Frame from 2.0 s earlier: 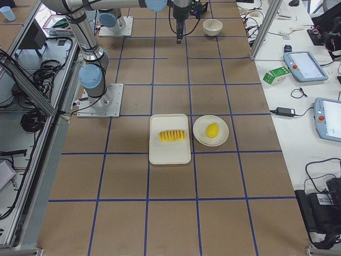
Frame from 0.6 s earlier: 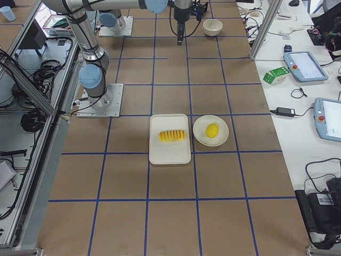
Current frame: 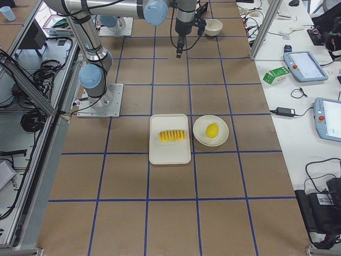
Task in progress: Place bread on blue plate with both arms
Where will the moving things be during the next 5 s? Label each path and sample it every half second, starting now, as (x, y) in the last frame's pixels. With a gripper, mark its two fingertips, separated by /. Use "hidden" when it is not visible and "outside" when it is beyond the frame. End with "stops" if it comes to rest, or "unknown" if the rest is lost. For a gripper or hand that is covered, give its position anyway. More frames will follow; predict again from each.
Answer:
ridged yellow bread: (172, 135) (172, 135) (172, 135) (172, 135) (172, 135) (172, 135) (172, 135) (172, 135) (173, 134) (174, 129) (176, 116)
robot's right gripper: (181, 46)/(179, 57) (186, 62)/(183, 73) (189, 86)/(186, 98) (183, 111)/(182, 125) (183, 125)/(183, 139) (178, 126)/(177, 139) (176, 128)/(175, 141) (175, 129)/(174, 142) (175, 133)/(175, 138) (177, 126)/(177, 129) (180, 107)/(180, 108)

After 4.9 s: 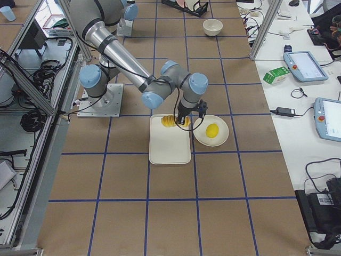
ridged yellow bread: (176, 121) (178, 90) (179, 72) (179, 63) (179, 55) (179, 52) (180, 51) (181, 50) (182, 49) stops
blue plate: hidden hidden hidden hidden hidden hidden hidden hidden (187, 48) (181, 55) (180, 57)
robot's left gripper: outside outside outside outside outside outside (183, 12)/(183, 12) (184, 34)/(184, 34) (175, 44)/(175, 44) (174, 45)/(174, 45) (176, 30)/(181, 33)
robot's right gripper: (180, 111)/(179, 113) (181, 87)/(180, 89) (181, 68)/(180, 70) (182, 55)/(182, 57) (182, 53)/(182, 55) (183, 51)/(182, 53) (183, 50)/(182, 52) (184, 49)/(184, 51) (184, 48)/(184, 50) (185, 47)/(185, 49) (186, 46)/(186, 47)

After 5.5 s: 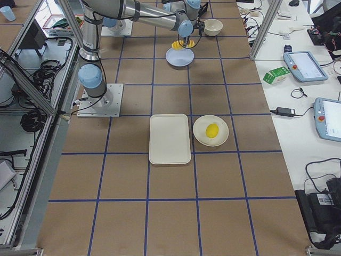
ridged yellow bread: (183, 45) (182, 48) (181, 51) stops
robot's left gripper: outside/(179, 5) outside outside outside outside outside outside outside stops
robot's right gripper: (185, 45)/(184, 46) (183, 49)/(182, 50) (182, 51)/(181, 52) (181, 54)/(181, 55) (183, 50)/(182, 56) (186, 43)/(184, 53) (190, 43)/(189, 53) (187, 53)/(184, 63) (183, 46)/(180, 56) (180, 39)/(178, 49) (179, 37)/(178, 47)

